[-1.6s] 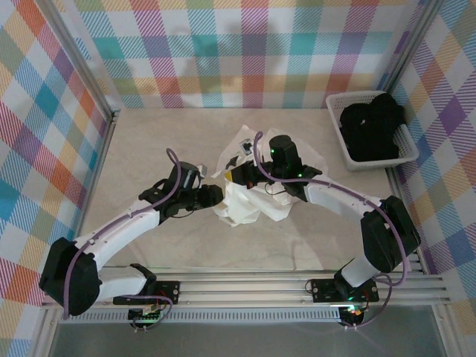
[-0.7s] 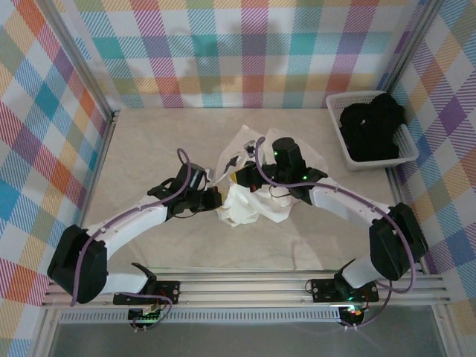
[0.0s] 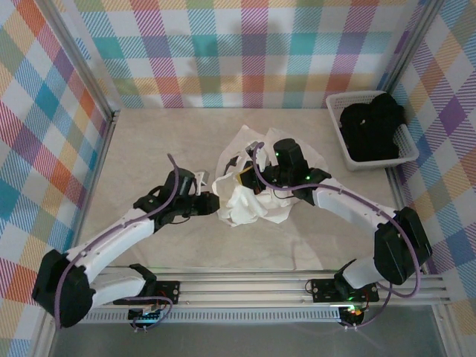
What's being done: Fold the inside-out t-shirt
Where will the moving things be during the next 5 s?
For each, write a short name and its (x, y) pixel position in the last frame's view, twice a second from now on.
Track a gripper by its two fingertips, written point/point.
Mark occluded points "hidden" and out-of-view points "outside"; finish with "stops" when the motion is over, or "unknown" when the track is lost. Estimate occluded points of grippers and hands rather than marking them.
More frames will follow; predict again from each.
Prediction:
robot's left gripper: (215, 203)/(219, 203) (220, 198)/(227, 197) (224, 200)/(228, 200) (218, 190)/(218, 190) (217, 218)/(217, 219) (221, 219)/(230, 220) (224, 230)/(234, 230) (225, 233)/(236, 232) (228, 236)/(239, 235) (225, 234)/(236, 234) (226, 231)/(239, 231)
robot's right gripper: (238, 177)/(238, 177) (237, 177)/(237, 177) (237, 177)/(237, 177) (244, 174)/(244, 174) (255, 178)/(255, 178) (268, 204)/(268, 204) (270, 205)/(270, 205) (283, 224)/(285, 223) (278, 221)/(288, 220) (277, 229)/(283, 228) (274, 210)/(274, 210)

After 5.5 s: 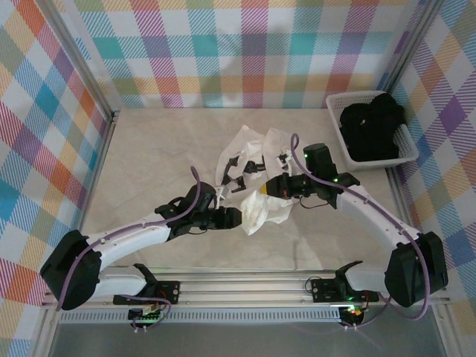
robot's left gripper: (231, 220)/(241, 219) (239, 228)/(249, 227) (228, 190)/(228, 190) (207, 185)/(220, 184) (216, 179)/(235, 184) (214, 173)/(220, 174) (205, 165)/(214, 164) (195, 184)/(211, 179) (207, 181)/(217, 177) (210, 168)/(214, 166) (200, 183)/(210, 178)
robot's right gripper: (262, 191)/(262, 191) (257, 188)/(257, 188) (249, 162)/(249, 162) (242, 157)/(243, 157) (241, 153)/(241, 154) (242, 151)/(244, 153) (248, 157)/(254, 158) (248, 165)/(248, 165) (252, 167)/(252, 167) stops

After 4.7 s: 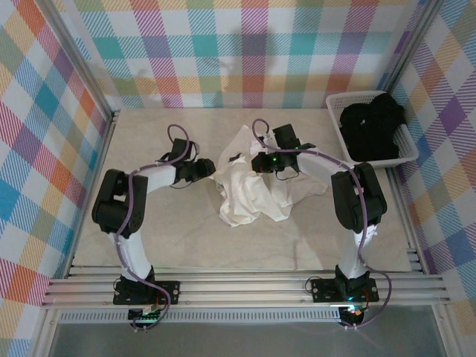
white t-shirt: (263, 181) (263, 181) (263, 181) (263, 181) (263, 181) (263, 181) (263, 181) (253, 178) (244, 175) (237, 174) (242, 176)
robot's left gripper: (204, 173)/(212, 169) (204, 185)/(212, 181) (208, 180)/(214, 177) (214, 166)/(218, 165) (203, 174)/(212, 170) (207, 177)/(216, 173) (211, 177)/(218, 174) (215, 174)/(216, 174) (199, 154)/(200, 154) (166, 144)/(166, 144) (168, 149)/(168, 149)
robot's right gripper: (252, 167)/(252, 167) (252, 167)/(252, 167) (252, 167)/(252, 167) (252, 168)/(252, 168) (252, 168)/(252, 168) (251, 167)/(251, 167) (251, 167)/(251, 167) (251, 167)/(251, 167) (243, 174)/(243, 174) (255, 167)/(263, 166) (252, 175)/(258, 174)

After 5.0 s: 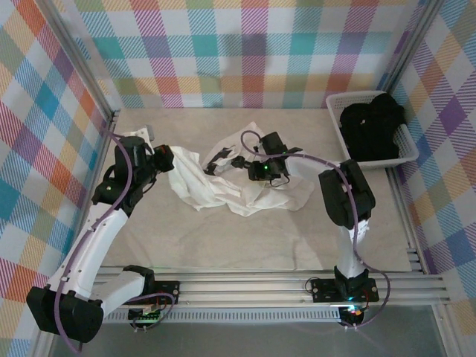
white t-shirt: (242, 176) (239, 171) (239, 155) (233, 169) (228, 183) (228, 182) (225, 178) (223, 183) stops
robot's left gripper: (168, 149)/(168, 149) (158, 138)/(158, 138) (115, 114)/(115, 114) (148, 150)/(148, 150) (155, 152)/(155, 152) (147, 151)/(147, 151) (118, 137)/(118, 137) (123, 144)/(123, 144) (131, 148)/(131, 147) stops
robot's right gripper: (252, 175)/(258, 175) (289, 133)/(289, 133) (314, 116)/(314, 116) (289, 161)/(294, 161) (268, 188)/(280, 185) (299, 177)/(299, 177) (270, 155)/(270, 155) (287, 179)/(290, 180) (263, 183)/(274, 181) (286, 179)/(286, 179) (271, 179)/(271, 179)

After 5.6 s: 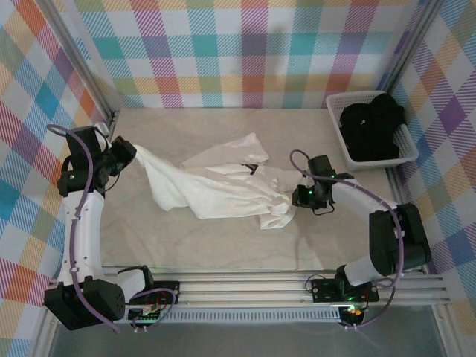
white t-shirt: (222, 184) (222, 184) (222, 184) (222, 184) (222, 184) (226, 179) (232, 172) (222, 156) (222, 178) (222, 144) (225, 161)
robot's left gripper: (131, 148)/(131, 148) (132, 148)/(132, 148) (133, 148)/(133, 148) (133, 149)/(133, 149) (134, 148)/(134, 148) (134, 148)/(134, 148) (132, 144)/(132, 144) (80, 120)/(80, 120) (119, 136)/(119, 136) (67, 102)/(67, 102) (25, 64)/(25, 64)
robot's right gripper: (294, 202)/(301, 203) (280, 198)/(294, 199) (294, 204)/(299, 204) (285, 200)/(293, 201) (286, 209)/(293, 210) (291, 192)/(291, 192) (296, 136)/(296, 136) (321, 127)/(321, 127) (307, 156)/(307, 156) (349, 119)/(349, 119) (375, 101)/(375, 101)

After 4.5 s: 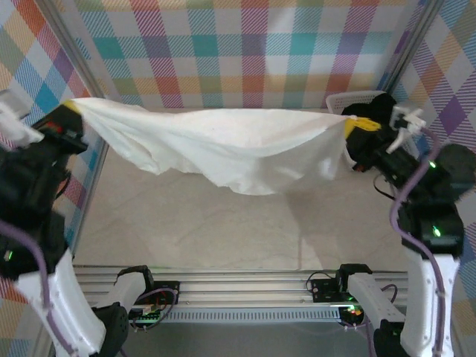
white t-shirt: (222, 144) (225, 161) (234, 150) (209, 123) (189, 158) (206, 171) (220, 182) stops
robot's left gripper: (70, 102)/(70, 102) (23, 66)/(23, 66) (105, 60)/(105, 60) (46, 57)/(46, 57) outside (109, 44)/(109, 43) (156, 99)/(168, 93) (164, 129)/(175, 120) (170, 163)/(181, 154) (171, 168)/(183, 159) (164, 188)/(178, 178)
robot's right gripper: (348, 119)/(348, 119) (376, 102)/(376, 102) (337, 83)/(337, 83) (366, 96)/(366, 96) (383, 100)/(383, 100) (334, 77)/(334, 77) (298, 103)/(306, 104) (299, 139)/(311, 141) (296, 136)/(303, 137) (302, 121)/(302, 121) (302, 160)/(311, 162)

